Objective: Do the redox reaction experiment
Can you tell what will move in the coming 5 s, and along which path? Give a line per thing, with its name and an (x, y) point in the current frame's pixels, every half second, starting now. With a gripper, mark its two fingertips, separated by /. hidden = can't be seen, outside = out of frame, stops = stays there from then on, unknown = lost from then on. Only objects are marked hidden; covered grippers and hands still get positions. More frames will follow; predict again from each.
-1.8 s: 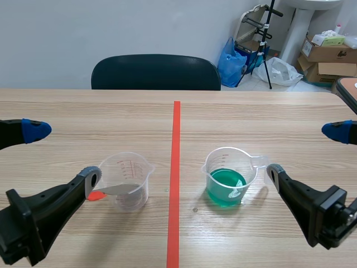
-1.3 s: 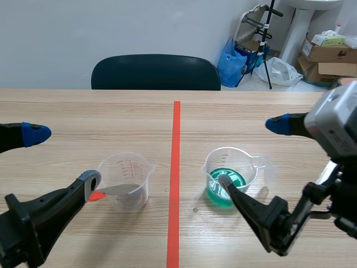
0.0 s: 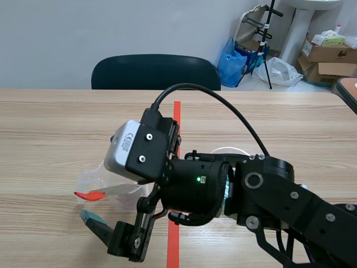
metal plate with red handle: (113, 191) (115, 181) (118, 172) (119, 144) (119, 104) (126, 74) (134, 67) (128, 69) (124, 69) stops
robot's right gripper: (87, 208)/(116, 141) (99, 179)/(111, 152) (103, 164)/(104, 162) (114, 131)/(115, 130) (100, 83)/(101, 82) (121, 7)/(123, 5) outside outside stops

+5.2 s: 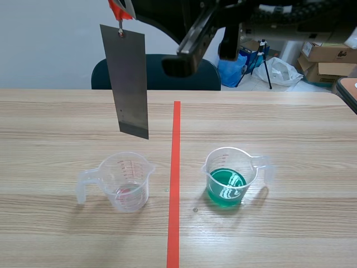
metal plate with red handle: (125, 69) (125, 69) (125, 70) (126, 71) (127, 72) (134, 75) (201, 80) (245, 88) (252, 89) stops
robot's right gripper: outside outside outside outside outside outside (214, 12)/(215, 10) (268, 32)/(269, 31) (271, 33)/(272, 32) (271, 33)/(272, 32) (271, 37)/(272, 36)

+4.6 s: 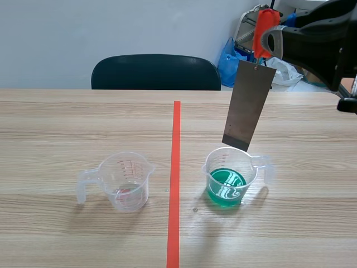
robot's left gripper: outside outside outside outside outside outside outside outside outside (96, 121)/(96, 121) (177, 114)/(177, 114)

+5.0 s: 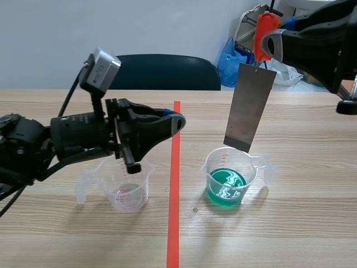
robot's left gripper: (177, 114)/(177, 114) (201, 114)/(201, 114) (200, 114)/(200, 114) (200, 114)/(200, 114) (87, 103)/(87, 103) outside outside outside outside stops

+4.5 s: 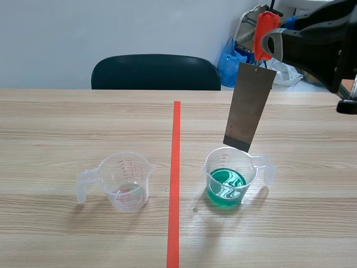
metal plate with red handle: (252, 92) (252, 92) (252, 92) (252, 92) (252, 92) (252, 93) (249, 99) (240, 114) (235, 131) (237, 150) (233, 156)
robot's right gripper: (271, 36)/(272, 35) (271, 36)/(272, 35) (271, 36)/(272, 35) (271, 36)/(272, 35) (271, 36)/(272, 35) (271, 36)/(272, 35) (271, 37)/(272, 36) (256, 61)/(257, 59) (250, 85)/(251, 84) (246, 114)/(247, 113) (242, 123)/(243, 122)

